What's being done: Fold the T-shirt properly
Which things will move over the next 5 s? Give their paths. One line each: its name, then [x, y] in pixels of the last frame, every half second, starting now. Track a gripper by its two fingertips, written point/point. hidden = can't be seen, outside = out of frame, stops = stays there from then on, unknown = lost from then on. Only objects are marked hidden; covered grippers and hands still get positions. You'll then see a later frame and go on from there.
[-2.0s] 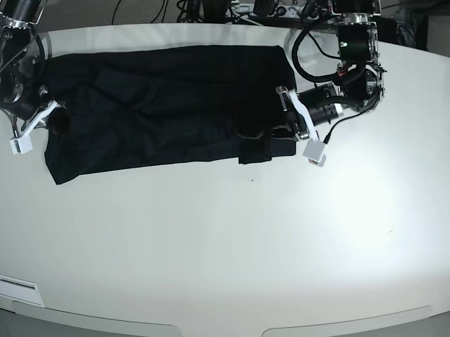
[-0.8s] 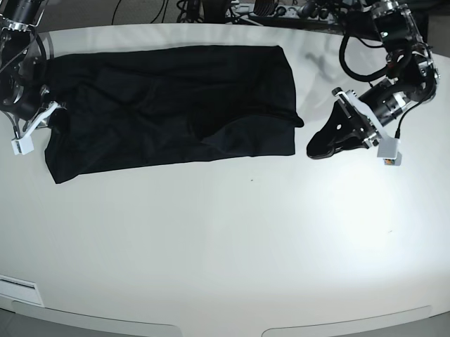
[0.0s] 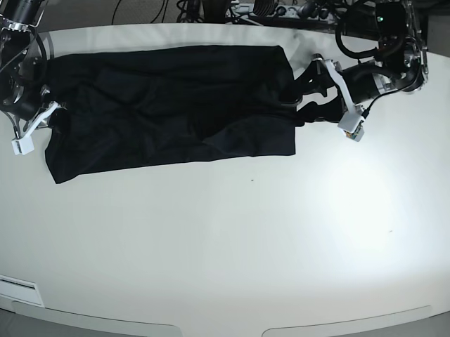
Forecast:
robot's left gripper: [296, 119]/[281, 101] [283, 122]/[283, 122] [309, 139]/[294, 121] [294, 129]/[282, 111] [281, 124]/[280, 123] [247, 117]/[247, 117] [197, 80]/[196, 79] [215, 118]/[205, 92] [234, 119]/[234, 119] [243, 108]/[242, 107] [255, 107]/[255, 106]
robot's right gripper: [74, 129]/[73, 129] [74, 129]/[73, 129] [74, 129]/[74, 129] [74, 129]/[74, 129] [74, 129]/[74, 129] [75, 129]/[74, 129] [75, 129]/[74, 129] [75, 129]/[74, 129] [75, 129]/[74, 129] [79, 149]/[75, 150] [54, 143]/[34, 142]

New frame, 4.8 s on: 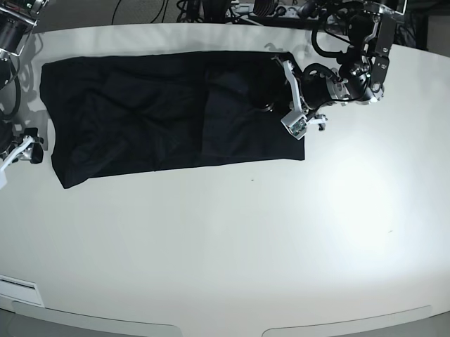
black T-shirt: [169, 114] [170, 114] [171, 114] [167, 113] [141, 110] [118, 116] [117, 128] [148, 131] [165, 122] [188, 108] [194, 105]
robot's left gripper: [255, 107]/[254, 106] [255, 106]/[255, 105] [255, 107]/[255, 106] [255, 107]/[254, 106] [247, 122]/[242, 113] [254, 131]/[245, 117] [258, 132]/[249, 119] [251, 121]/[241, 109] [250, 121]/[241, 109] [250, 120]/[241, 108] [257, 125]/[248, 112]
robot's right gripper: [46, 165]/[25, 166] [69, 138]/[58, 135] [96, 134]/[90, 132] [104, 134]/[100, 133] [79, 143]/[77, 143] [30, 152]/[27, 153] [51, 182]/[48, 184] [135, 159]/[132, 161] [162, 139]/[160, 142] [226, 95]/[225, 98] [261, 60]/[253, 103]

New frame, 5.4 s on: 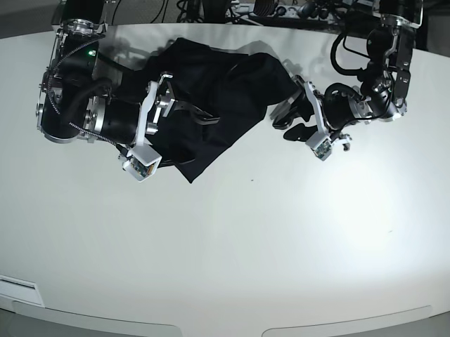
black T-shirt: [198, 103] [198, 103] [199, 99] [200, 95] [201, 92] [202, 90] [203, 91] [212, 106] [219, 118] [224, 125] [229, 130]
robot's left gripper: [281, 136]/[271, 124] [281, 137]/[272, 125] [281, 137]/[272, 125] [279, 137]/[269, 125] [277, 137]/[268, 125] [246, 118]/[245, 118] [202, 51]/[202, 50] [235, 90]/[234, 90] [244, 174]/[244, 174] [296, 202]/[296, 202] [301, 163]/[301, 163]
robot's right gripper: [219, 118]/[199, 155] [215, 100]/[198, 130] [222, 96]/[221, 99] [226, 40]/[225, 44] [213, 7]/[205, 48] [187, 113]/[186, 114] [198, 155]/[198, 156] [199, 140]/[198, 141] [186, 121]/[185, 122] [151, 132]/[150, 133] [176, 86]/[175, 87]

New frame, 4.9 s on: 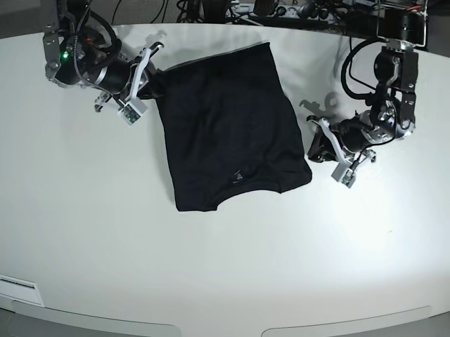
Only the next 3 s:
robot's left gripper: [308, 159]/[308, 158] [293, 178]/[292, 178] [278, 139]/[278, 139] [294, 45]/[294, 44] outside outside [301, 10]/[300, 10]
robot's right gripper: [168, 95]/[168, 95] [179, 92]/[178, 93] [145, 117]/[144, 118] [101, 42]/[100, 43] outside outside [151, 6]/[150, 6]

